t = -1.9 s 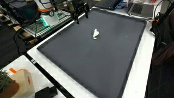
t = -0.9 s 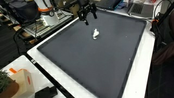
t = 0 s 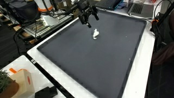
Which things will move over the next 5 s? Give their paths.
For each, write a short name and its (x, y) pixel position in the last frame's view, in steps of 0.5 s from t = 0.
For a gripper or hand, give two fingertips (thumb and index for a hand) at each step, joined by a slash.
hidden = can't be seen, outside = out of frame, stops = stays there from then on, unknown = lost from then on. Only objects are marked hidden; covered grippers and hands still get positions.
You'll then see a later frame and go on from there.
gripper: (91, 27)/(98, 20) (88, 32)/(94, 24) (88, 32)/(93, 24) (91, 28)/(96, 20) (92, 27)/(96, 19) (93, 27)/(97, 18) (93, 27)/(98, 19) (92, 29)/(97, 22) stops

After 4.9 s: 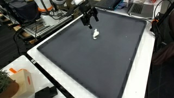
gripper: (92, 28)/(97, 22) (91, 28)/(96, 22) (90, 28)/(95, 22) (92, 27)/(101, 21) (89, 22)/(100, 18) (90, 21)/(100, 17) (92, 20)/(101, 14) (88, 12)/(98, 6) (88, 12)/(99, 5) (92, 11)/(101, 4) (93, 16)/(102, 9)

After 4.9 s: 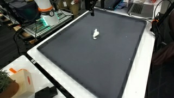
gripper: (93, 16)/(102, 8) (93, 16)/(102, 9) (94, 19)/(103, 12) (99, 24)/(108, 16) (101, 25)/(110, 18) (101, 28)/(109, 21) (100, 33)/(108, 26) (99, 34)/(107, 27) (100, 33)/(108, 26) (102, 19)/(109, 12) (103, 14)/(109, 8)

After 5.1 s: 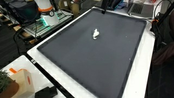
white plastic scraper: (73, 1) (75, 2) (75, 2) (75, 5) hidden (86, 7) (88, 7) (88, 8) (88, 8) (88, 10) (88, 13)
human hand: outside (77, 1)/(78, 2) (77, 1)/(77, 3) outside outside (85, 10)/(88, 12) (86, 11)/(89, 14) (85, 11)/(89, 14) (80, 8)/(83, 10) (77, 6)/(79, 8) (76, 5)/(77, 6)
gripper: (103, 14)/(109, 8) (102, 14)/(108, 8) (89, 15)/(97, 11) (82, 12)/(90, 7) (81, 11)/(90, 7) (82, 9)/(91, 5) (84, 8)/(90, 5) (86, 8)/(88, 7) (87, 8)/(87, 8) stops

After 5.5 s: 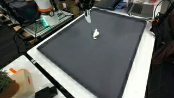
white plastic scraper: (88, 16) (90, 19) (93, 23) (95, 26) (95, 27) (94, 28) (95, 30) (96, 32) stops
gripper: (87, 16)/(87, 16) (87, 19)/(88, 19) (91, 24)/(91, 24) (95, 25)/(96, 25) (93, 27)/(94, 27) (94, 27)/(94, 26) (93, 29)/(94, 29) (95, 31)/(95, 31) stops

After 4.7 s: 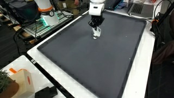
white plastic scraper: (97, 31) (96, 31) (96, 31) (96, 32) (96, 34) (98, 33) (93, 21) (87, 12) (85, 10) (85, 7) hidden
human hand: (75, 4)/(76, 5) (75, 4)/(76, 5) (75, 4)/(76, 5) (75, 4)/(76, 5) (75, 4)/(76, 5) (75, 3)/(76, 5) (74, 5)/(75, 7) (73, 6)/(74, 8) (76, 7)/(77, 10) (80, 8)/(83, 11) (79, 2)/(80, 4)
gripper: (96, 30)/(96, 30) (95, 30)/(95, 30) (95, 30)/(95, 30) (95, 31)/(95, 31) (96, 32)/(96, 32) (97, 32)/(98, 31) (93, 19)/(93, 18) (84, 12)/(85, 12) (84, 11)/(85, 11) (83, 5)/(84, 4) (79, 5)/(84, 2)

